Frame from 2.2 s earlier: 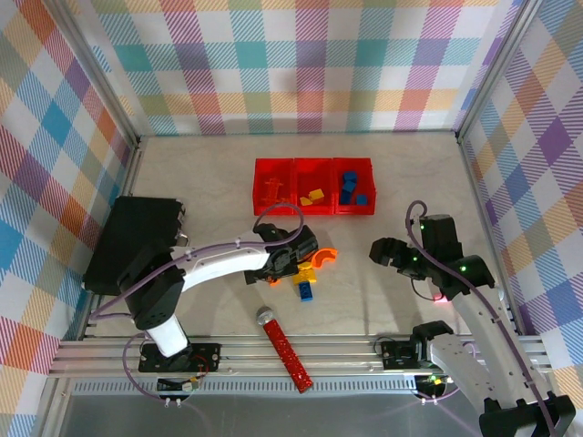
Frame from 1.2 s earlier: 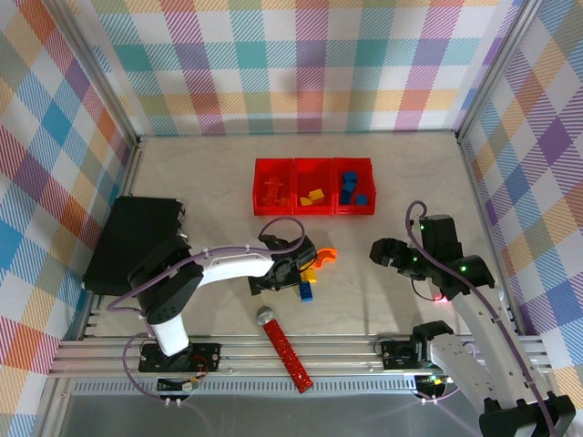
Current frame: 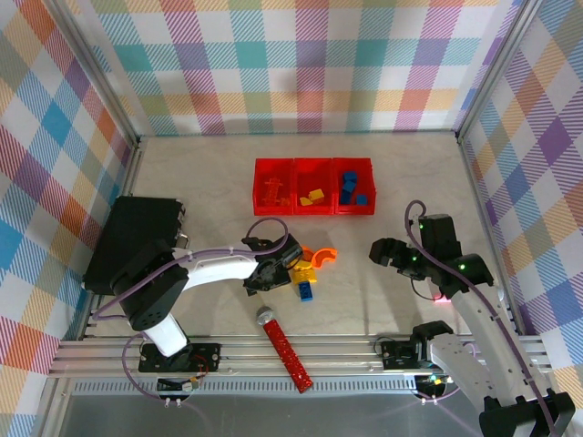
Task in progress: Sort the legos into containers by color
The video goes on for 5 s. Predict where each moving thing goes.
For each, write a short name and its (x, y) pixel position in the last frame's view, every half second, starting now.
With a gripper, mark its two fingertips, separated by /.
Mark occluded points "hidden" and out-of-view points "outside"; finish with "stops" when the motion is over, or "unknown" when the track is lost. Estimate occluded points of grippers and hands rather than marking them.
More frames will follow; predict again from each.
robot's left gripper: (257, 285)/(278, 278) (256, 285)/(275, 279) (260, 279)/(268, 277) (262, 257)/(272, 255) (268, 193)/(278, 192) (268, 193)/(277, 193) (269, 191)/(279, 191) (268, 189)/(287, 187) (240, 164)/(273, 162) (203, 214)/(237, 211) (178, 250)/(212, 240)
robot's right gripper: (373, 252)/(395, 261) (373, 252)/(395, 261) (373, 252)/(394, 261) (373, 252)/(394, 261) (373, 252)/(395, 261) (374, 253)/(396, 261) (375, 253)/(397, 262) (377, 252)/(399, 261) (372, 252)/(394, 262) (351, 244)/(372, 252) (317, 237)/(340, 240)

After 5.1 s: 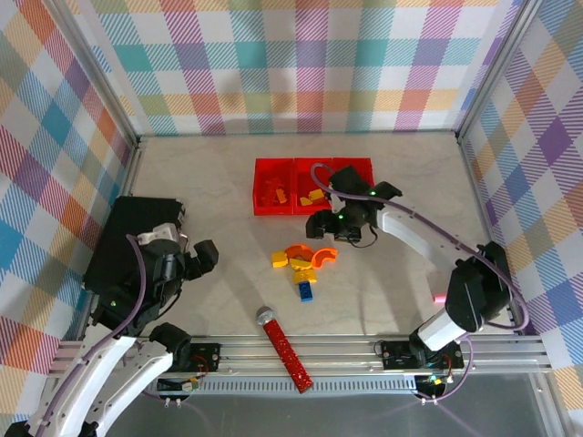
yellow square lego brick: (279, 259) (279, 259) (279, 259) (279, 260) (279, 260) (277, 258) (278, 243) (295, 203) (307, 181) (311, 179) (313, 178)
robot's left gripper: (176, 258)/(208, 246) (168, 270)/(199, 254) (166, 271)/(196, 254) (167, 272)/(197, 255) (167, 272)/(197, 255) (167, 272)/(197, 255) (167, 272)/(197, 255) (175, 273)/(205, 258) (184, 273)/(214, 259) (185, 269)/(216, 256) (192, 268)/(223, 256)
robot's right gripper: (311, 236)/(334, 239) (275, 240)/(300, 238) (265, 251)/(290, 247) (267, 258)/(290, 254) (268, 260)/(288, 255) (270, 260)/(285, 257) (270, 247)/(284, 243) (293, 185)/(308, 183) (300, 181)/(313, 178) (296, 174)/(315, 168) (303, 166)/(325, 163)

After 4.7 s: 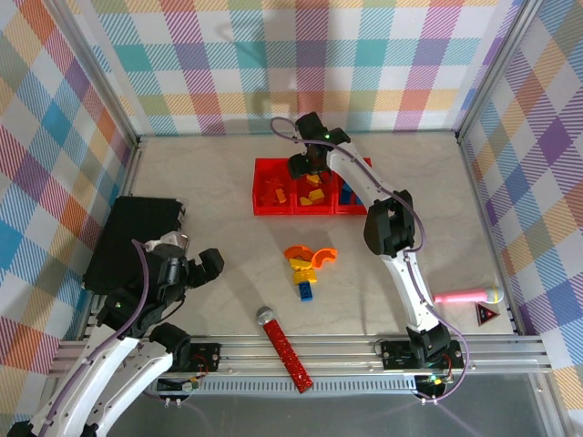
blue lego brick: (305, 291) (305, 291) (305, 291) (305, 291) (305, 291) (305, 292) (305, 293) (312, 277) (328, 238) (345, 199) (347, 188)
robot's left gripper: (185, 269)/(216, 256) (197, 266)/(228, 256) (201, 263)/(233, 256) (199, 262)/(230, 255) (196, 262)/(228, 254) (186, 261)/(218, 252) (182, 262)/(214, 252) (183, 262)/(215, 253) (204, 259)/(234, 254) (222, 259)/(252, 256) (229, 261)/(259, 259)
robot's right gripper: (296, 173)/(315, 167) (313, 177)/(337, 176) (309, 281)/(335, 278) (291, 288)/(317, 284) (291, 289)/(313, 284) (293, 290)/(312, 287) (297, 293)/(313, 290) (302, 287)/(312, 285) (326, 220)/(336, 221) (345, 190)/(354, 191) (341, 183)/(352, 184)

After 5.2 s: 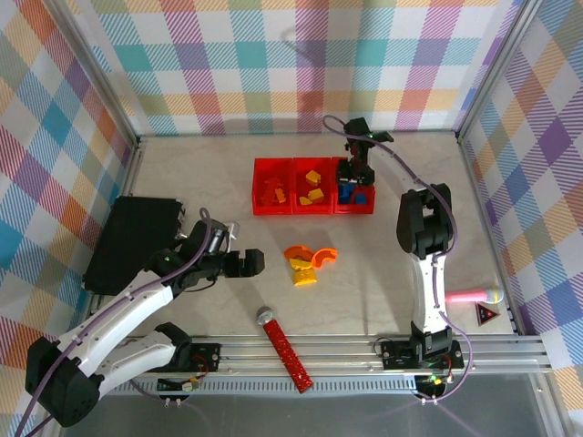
yellow curved lego piece: (301, 264) (301, 264) (301, 264) hidden (301, 264) (301, 264) (303, 265) (305, 266) (306, 265) (308, 251) (310, 218)
robot's left gripper: (230, 262)/(260, 261) (235, 263)/(265, 264) (244, 262)/(275, 262) (271, 270)/(301, 265) (279, 269)/(302, 259) (293, 265)/(311, 255) (296, 264)/(311, 257) (298, 263)/(306, 259) (300, 261)/(306, 258) (302, 241)/(308, 239) (298, 189)/(305, 188)
robot's right gripper: (342, 183)/(356, 183) (342, 181)/(361, 182) (345, 178)/(366, 180) (355, 238)/(375, 242) (355, 243)/(375, 246) (355, 254)/(374, 258) stops

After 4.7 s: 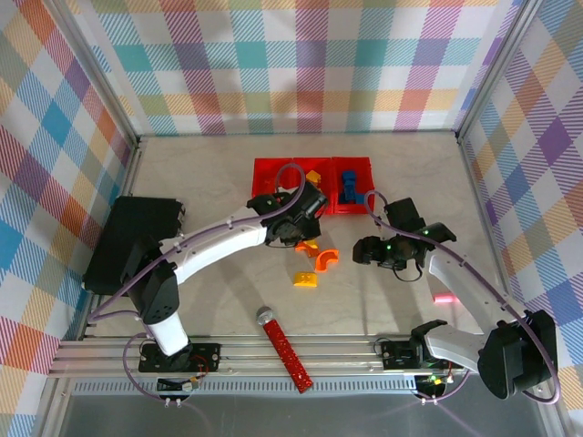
yellow curved lego piece: (309, 241) (310, 202) (311, 184) (312, 182) (310, 182) hidden (309, 180) stops
robot's left gripper: (302, 230)/(308, 229) (301, 176)/(307, 175) (308, 169)/(314, 169) (303, 168)/(312, 169) (302, 167)/(321, 171) (294, 155)/(323, 170) (291, 229)/(302, 259) (301, 249)/(295, 278) (306, 270)/(301, 295) (309, 267)/(308, 292) (309, 264)/(309, 288)
robot's right gripper: (357, 257)/(377, 261) (358, 256)/(378, 259) (359, 257)/(379, 260) (358, 259)/(378, 262) (360, 258)/(381, 260) (365, 257)/(387, 260) (368, 256)/(390, 260) (369, 256)/(395, 261) (373, 255)/(399, 258) stops

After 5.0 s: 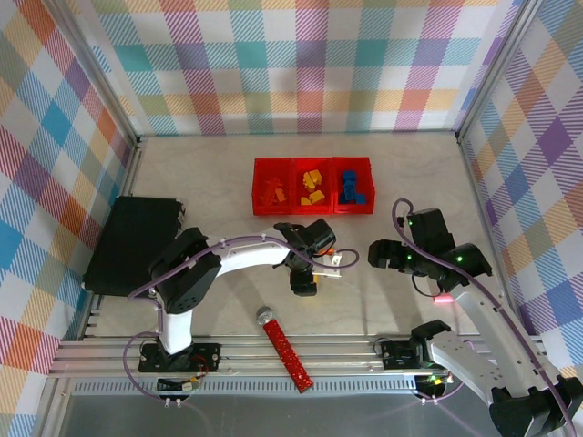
wide yellow lego brick: (306, 280) (304, 275) (302, 271) hidden hidden (310, 190) stops
robot's left gripper: (309, 264)/(309, 288) (309, 269)/(308, 288) (306, 275)/(306, 281) (309, 243)/(309, 251) (310, 195)/(313, 202) (309, 177)/(315, 185) (307, 174)/(321, 191) (288, 141)/(309, 165) (247, 193)/(275, 214) (252, 200)/(279, 218) (271, 215)/(279, 243)
robot's right gripper: (374, 254)/(401, 258) (374, 254)/(400, 258) (374, 254)/(400, 258) (374, 254)/(401, 258) (372, 254)/(399, 258) (372, 255)/(398, 258) (371, 255)/(397, 259) (369, 255)/(397, 262) (366, 243)/(391, 258) (368, 236)/(394, 251) (377, 230)/(404, 244)

